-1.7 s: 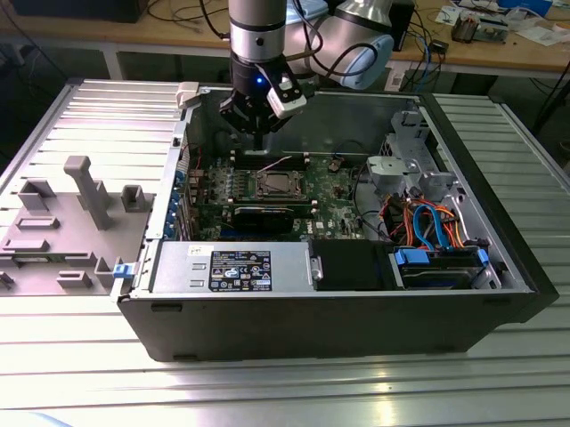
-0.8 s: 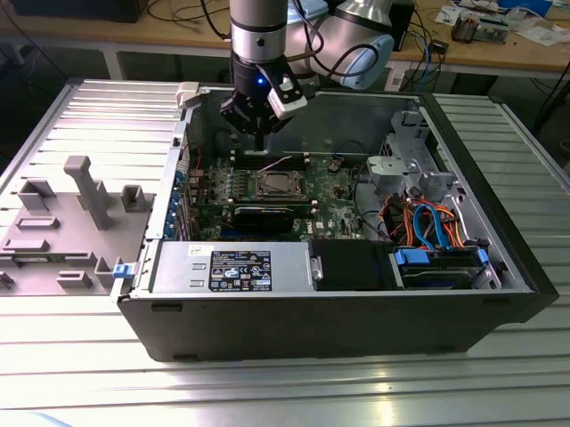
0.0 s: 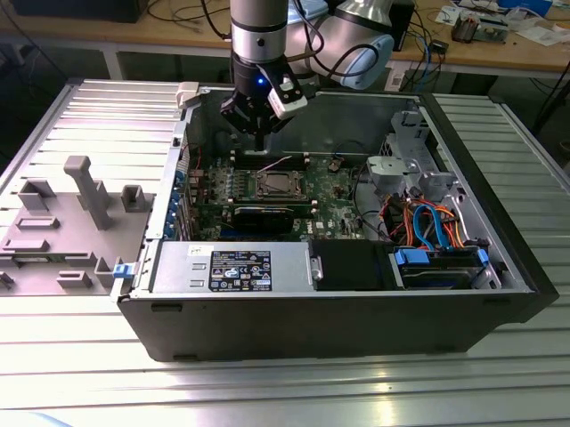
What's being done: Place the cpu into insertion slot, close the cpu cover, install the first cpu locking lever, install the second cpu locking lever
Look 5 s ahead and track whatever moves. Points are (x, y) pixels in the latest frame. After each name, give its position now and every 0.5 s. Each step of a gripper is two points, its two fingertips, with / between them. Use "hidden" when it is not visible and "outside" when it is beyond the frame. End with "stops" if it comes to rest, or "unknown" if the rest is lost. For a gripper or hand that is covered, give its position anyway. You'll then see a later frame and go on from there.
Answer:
gripper: (259, 148)/(259, 148) (259, 148)/(259, 148) (259, 148)/(259, 148) (261, 149)/(261, 149) (266, 152)/(266, 152) (268, 154)/(268, 154) (269, 156)/(269, 156) stops

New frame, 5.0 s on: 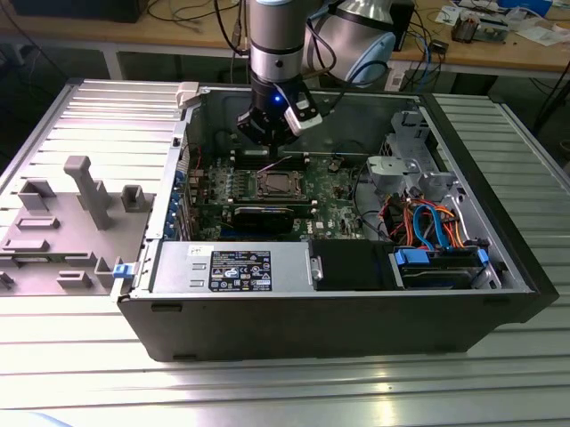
gripper: (273, 158)/(272, 158) (275, 158)/(274, 158) (277, 158)/(276, 158) (278, 158)/(278, 158) (280, 158)/(280, 158) (282, 159)/(282, 159) (284, 161)/(284, 161) (285, 163)/(285, 163) stops

